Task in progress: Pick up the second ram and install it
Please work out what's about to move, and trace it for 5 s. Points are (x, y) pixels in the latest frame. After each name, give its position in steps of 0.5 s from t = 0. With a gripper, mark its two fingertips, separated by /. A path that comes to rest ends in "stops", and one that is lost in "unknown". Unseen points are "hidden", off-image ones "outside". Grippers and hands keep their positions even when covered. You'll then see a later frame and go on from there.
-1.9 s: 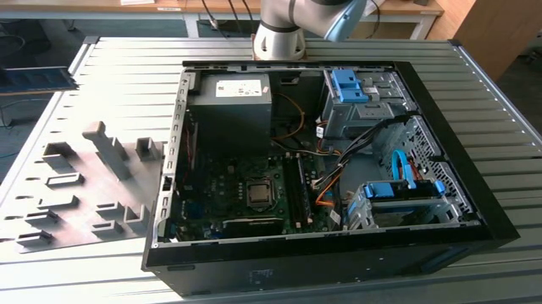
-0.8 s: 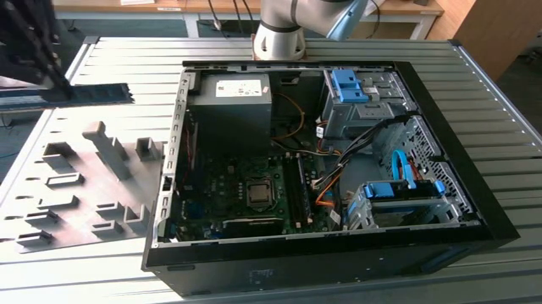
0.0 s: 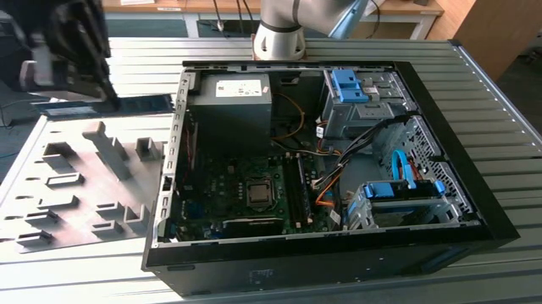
blue RAM stick: (105, 107) (128, 112) (151, 118) (173, 123) (194, 127) (210, 131) (226, 135) (243, 139) (259, 142) (270, 146) (276, 150)
gripper: (109, 110)/(108, 113) (134, 115)/(133, 118) (156, 120)/(156, 122) (178, 124)/(178, 127) (195, 129)/(195, 131) (211, 132)/(211, 135) (229, 136)/(229, 138) (246, 139)/(246, 142) (262, 142)/(262, 145) (276, 146)/(276, 148) (278, 150)/(279, 152)

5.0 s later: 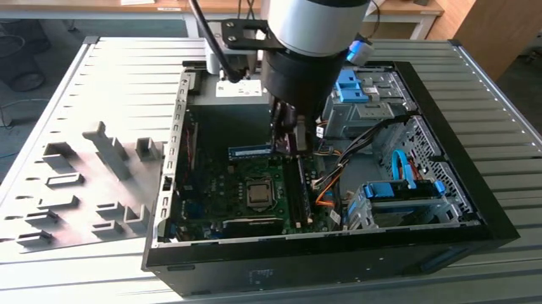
blue RAM stick: (276, 150) (286, 153) (294, 156) (300, 157) (306, 160) (310, 162) (309, 164) (304, 166) (297, 169) stops
gripper: (278, 150)/(279, 152) (288, 153)/(288, 155) (297, 155)/(297, 157) (303, 157)/(303, 159) (309, 159)/(309, 161) (312, 161)/(312, 163) (312, 165)/(313, 167) (305, 166)/(306, 168) (297, 168)/(298, 170) stops

